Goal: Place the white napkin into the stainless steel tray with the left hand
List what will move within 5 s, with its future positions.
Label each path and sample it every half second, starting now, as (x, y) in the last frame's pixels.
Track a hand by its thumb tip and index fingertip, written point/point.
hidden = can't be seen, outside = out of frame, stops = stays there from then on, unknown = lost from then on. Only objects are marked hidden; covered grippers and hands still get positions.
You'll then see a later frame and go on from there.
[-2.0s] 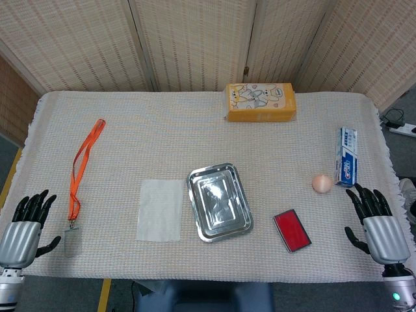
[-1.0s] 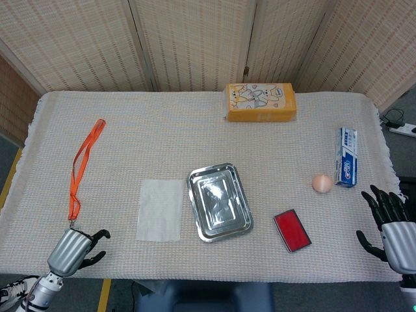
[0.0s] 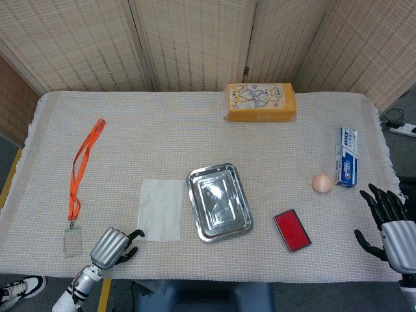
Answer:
white napkin: (160, 210) (160, 210) (160, 209) (160, 209) (160, 209) (160, 204) (166, 201) (181, 195) (200, 186) (204, 189) (212, 215)
left hand: (136, 248)/(144, 235) (141, 246)/(148, 231) (143, 242)/(150, 230) (146, 241)/(148, 233) (148, 239)/(147, 235) (146, 229)/(146, 225) (157, 216)/(158, 212) (174, 201)/(177, 196) (184, 180)/(187, 175) (192, 207)/(194, 203) (202, 238)/(205, 234)
right hand: (356, 231)/(361, 191) (356, 230)/(363, 190) (357, 230)/(364, 190) (358, 230)/(365, 191) (357, 231)/(364, 192) (358, 233)/(366, 193) (362, 235)/(370, 194) (368, 234)/(378, 191) (370, 231)/(380, 189) (369, 229)/(380, 188) (372, 233)/(384, 190)

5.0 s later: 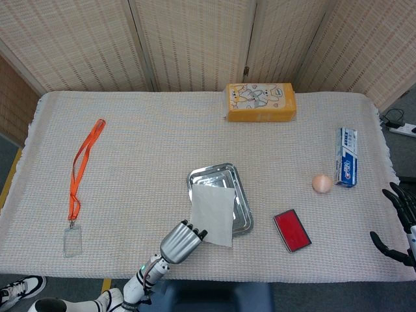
white napkin: (212, 215) (216, 205) (216, 203) (216, 205) (215, 205) (215, 205) (215, 205) (215, 205) (216, 204) (218, 202) (221, 200)
left hand: (202, 238)/(205, 234) (211, 231)/(214, 226) (212, 228)/(215, 223) (213, 231)/(224, 215) (214, 235)/(231, 214) (213, 239)/(230, 217) (197, 239)/(211, 219) (198, 242)/(209, 227) (202, 243)/(212, 228) (206, 243)/(216, 228) (209, 239)/(219, 225)

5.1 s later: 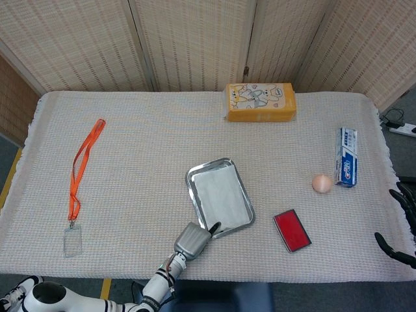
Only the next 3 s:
left hand: (210, 238)/(220, 224) (209, 240)/(220, 225) (212, 238)/(222, 223) (213, 238)/(225, 221) (215, 245)/(230, 224) (182, 239)/(194, 214) (132, 227)/(138, 196)
right hand: (376, 234)/(390, 190) (376, 235)/(390, 192) (377, 235)/(391, 192) (376, 236)/(390, 193) (373, 238)/(385, 194) (362, 240)/(370, 197) (348, 242)/(350, 201)

